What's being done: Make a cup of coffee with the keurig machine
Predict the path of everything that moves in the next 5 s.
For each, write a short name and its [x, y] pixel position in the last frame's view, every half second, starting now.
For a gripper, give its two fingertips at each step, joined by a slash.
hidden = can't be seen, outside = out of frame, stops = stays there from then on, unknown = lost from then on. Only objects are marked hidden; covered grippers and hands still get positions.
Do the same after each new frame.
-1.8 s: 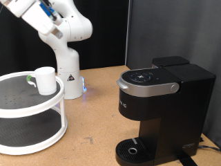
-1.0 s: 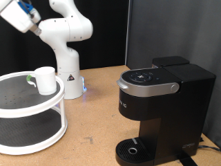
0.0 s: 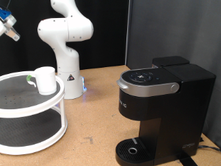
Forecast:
white mug with green-taped handle: [45, 81] [45, 81] [45, 81] [45, 81] [45, 81] [45, 81] [45, 80] [44, 79] [45, 66] [49, 62] [57, 66]
white robot gripper: [18, 39]/[19, 37] [22, 52]/[23, 49] [22, 67]/[25, 61] [25, 76]/[28, 67] [31, 80]/[34, 71] [34, 82]/[36, 75] [35, 82]/[37, 77] [34, 81]/[35, 77] [33, 67]/[35, 63] [36, 63]/[39, 58] [44, 67]/[47, 62]

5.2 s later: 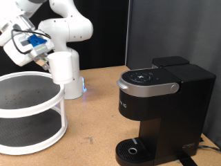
white mug with green-taped handle: [60, 68] [74, 77] [79, 86] [85, 103] [90, 118] [95, 124] [107, 127] [114, 129] [122, 131] [127, 134] [128, 139]
white robot gripper: [47, 68]/[50, 64] [61, 76]/[63, 72] [67, 85]/[69, 82] [72, 102]/[75, 99] [78, 117]/[80, 113] [82, 123]/[85, 119] [95, 127]/[97, 123] [102, 129]/[104, 125] [110, 131]/[112, 127] [115, 134]/[117, 130] [116, 135]/[118, 130]

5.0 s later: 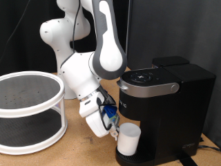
white robot gripper: [116, 135]/[118, 130] [114, 139]/[118, 126] [102, 134]/[106, 119] [95, 131]/[100, 116] [92, 115]/[99, 102] [91, 94]/[99, 81] [91, 80]/[99, 68] [94, 59]/[102, 50] [98, 49]/[105, 41] [113, 44]/[116, 37] [122, 44]/[124, 41]

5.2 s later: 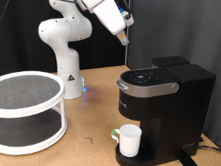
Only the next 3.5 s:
white robot gripper: [126, 44]/[127, 42] [127, 40]/[114, 39] [144, 47]/[126, 42] [157, 55]/[135, 49] [156, 67]/[138, 61] [150, 73]/[140, 69] [146, 75]/[139, 72] [142, 76]/[138, 74]

